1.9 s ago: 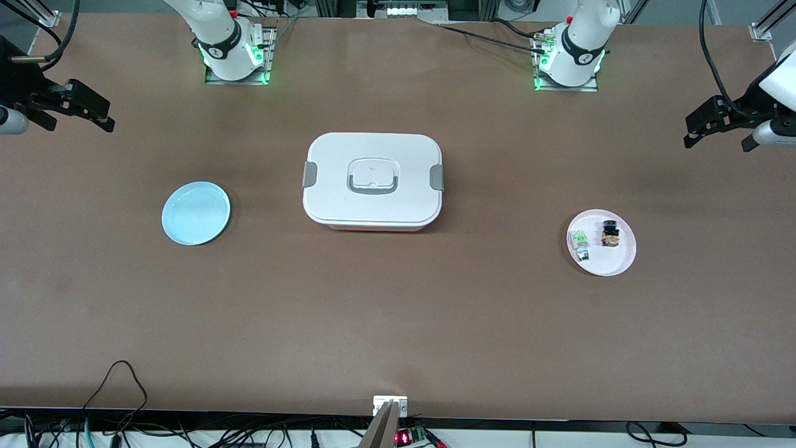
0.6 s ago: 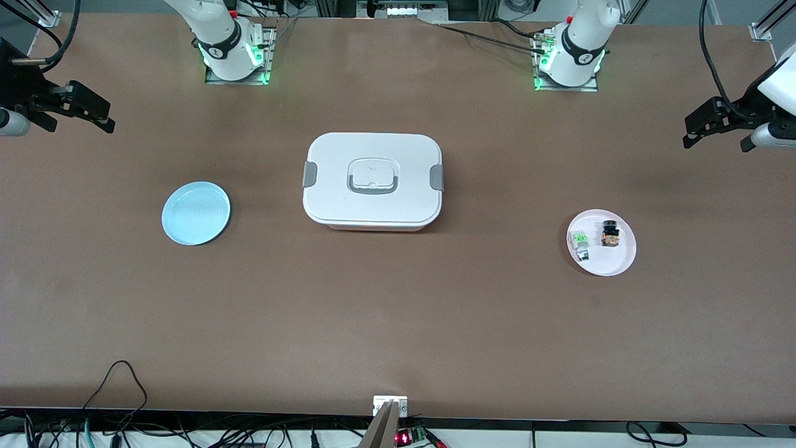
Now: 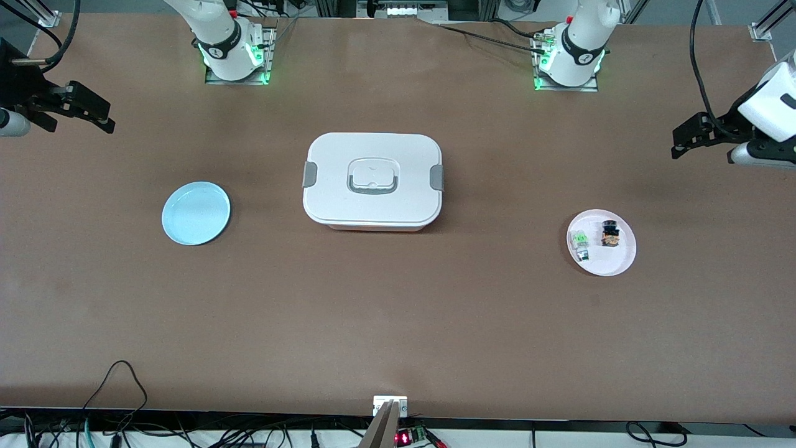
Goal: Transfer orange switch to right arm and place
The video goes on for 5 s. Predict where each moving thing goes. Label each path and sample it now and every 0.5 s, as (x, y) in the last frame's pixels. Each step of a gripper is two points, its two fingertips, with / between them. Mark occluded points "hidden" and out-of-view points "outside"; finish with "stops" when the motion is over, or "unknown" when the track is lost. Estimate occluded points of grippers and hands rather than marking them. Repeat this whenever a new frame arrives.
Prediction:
orange and black switch: (609, 233) (609, 233) (609, 233) (609, 233) (609, 233) (609, 233) (609, 233) (609, 233) (609, 233) (591, 229) (545, 221)
robot's left gripper: (675, 154)/(726, 159) (643, 177)/(689, 183) (623, 185)/(660, 204) (609, 186)/(635, 213) (606, 196)/(616, 229) (613, 211)/(614, 243) (618, 216)/(618, 247) (611, 216)/(611, 247) (609, 218)/(609, 249) (607, 224)/(607, 247) (592, 228)/(594, 253)

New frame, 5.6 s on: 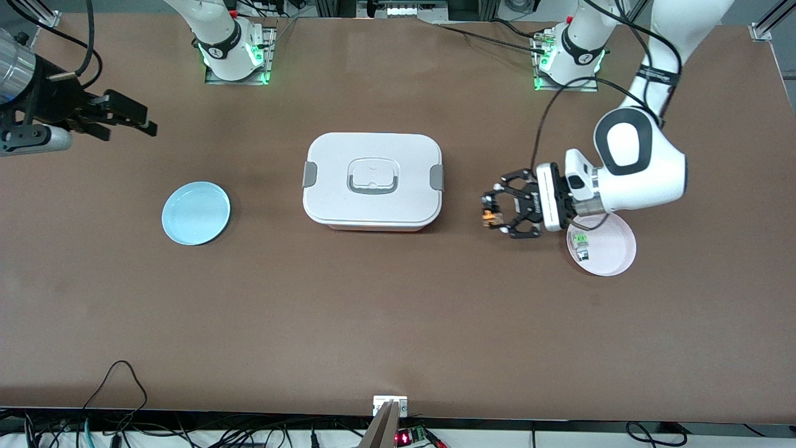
orange and black switch: (490, 210) (408, 150) (349, 106) (330, 93) (313, 87) (308, 86) (306, 86) (306, 86) (304, 87) (298, 92) (292, 98)
robot's left gripper: (484, 196)/(489, 226) (398, 136)/(398, 174) (347, 85)/(344, 127) (331, 70)/(327, 113) (306, 65)/(305, 108) (304, 66)/(303, 110) (304, 66)/(302, 109) (304, 66)/(302, 109) (303, 66)/(302, 109) (314, 61)/(313, 121) (415, 139)/(431, 199)
robot's right gripper: (111, 135)/(154, 130) (173, 124)/(190, 111) (205, 119)/(197, 110) (237, 114)/(223, 106) (282, 111)/(272, 105) (305, 101)/(298, 95) (310, 95)/(305, 90) (313, 93)/(311, 90) (313, 93)/(311, 90) (313, 93)/(311, 90) (307, 97)/(310, 92)

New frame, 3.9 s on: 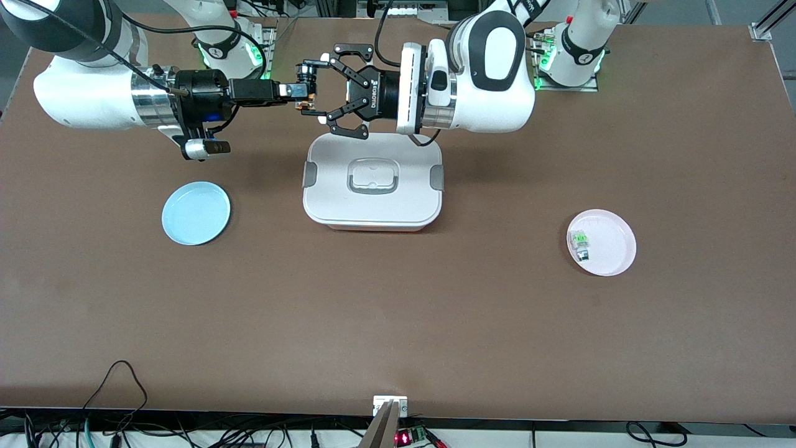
orange and black switch: (306, 86) (300, 91) (294, 96) (277, 114) (243, 152) (209, 190) (188, 218) (194, 223) stops
robot's left gripper: (303, 66)/(302, 109) (309, 58)/(307, 117) (371, 104)/(380, 166) (513, 202)/(540, 256) (622, 244)/(660, 290) (648, 235)/(690, 272) (666, 222)/(712, 253) (668, 197)/(717, 218) (668, 161)/(720, 167) (669, 156)/(721, 156) (682, 159)/(736, 158)
robot's right gripper: (313, 93)/(311, 90) (313, 93)/(311, 90) (313, 94)/(312, 90) (269, 119)/(281, 107) (212, 156)/(224, 141) (184, 204)/(190, 188) (184, 224)/(188, 210) (192, 227)/(195, 213) (176, 230)/(190, 198) (150, 212)/(180, 187) (122, 182)/(167, 174)

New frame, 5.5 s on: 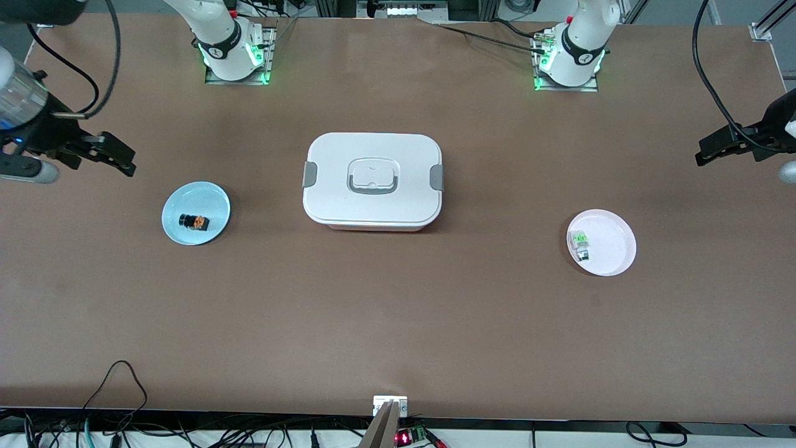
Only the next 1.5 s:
robot's right gripper: (80, 164)/(130, 170) (69, 156)/(115, 162) stops

